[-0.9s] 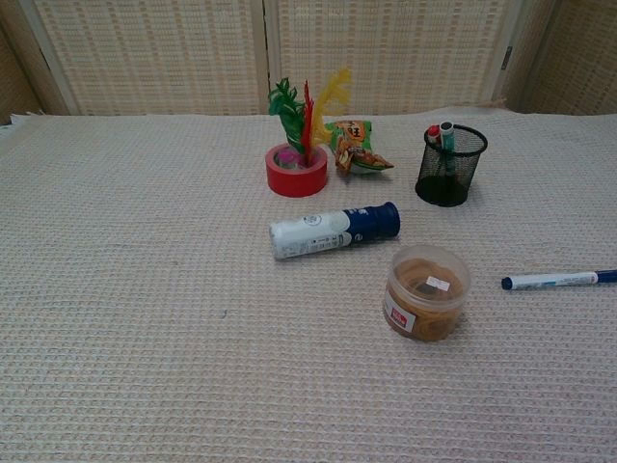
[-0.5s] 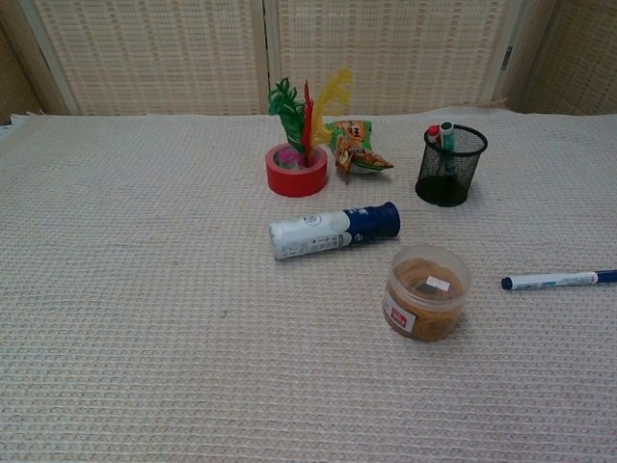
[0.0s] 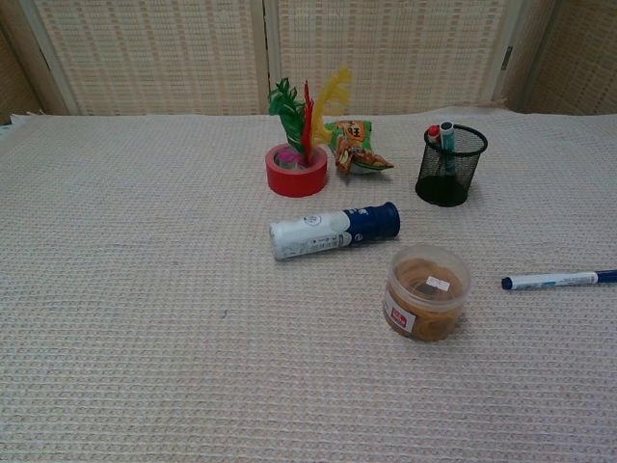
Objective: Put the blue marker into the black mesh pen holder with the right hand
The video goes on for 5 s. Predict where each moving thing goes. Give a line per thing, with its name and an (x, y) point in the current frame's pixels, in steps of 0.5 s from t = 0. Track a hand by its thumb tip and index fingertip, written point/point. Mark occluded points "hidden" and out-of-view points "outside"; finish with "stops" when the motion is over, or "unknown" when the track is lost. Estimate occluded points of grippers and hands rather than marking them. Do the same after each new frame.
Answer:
blue and white marker: (562, 280) (562, 280) (562, 280) (563, 280) (556, 274) (522, 192) (551, 34) (507, 55) (493, 114) (475, 149) (462, 152)
right robot hand: outside (554, 272)/(516, 240) (546, 287)/(513, 260) (537, 291)/(521, 273) (533, 284)/(523, 268) (534, 181)/(527, 167) (587, 2)/(581, 0) (520, 38)/(511, 31) (501, 97)/(496, 91) (491, 134)/(486, 126) (487, 141)/(472, 113)

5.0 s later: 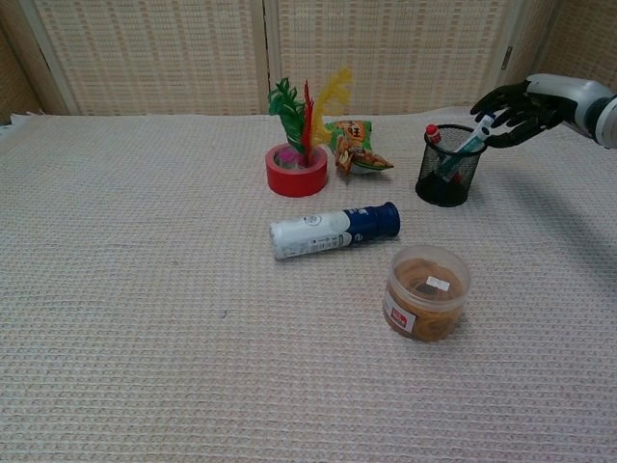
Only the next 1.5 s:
right robot hand: (487, 141)/(472, 113) (505, 98)/(487, 53) outside outside

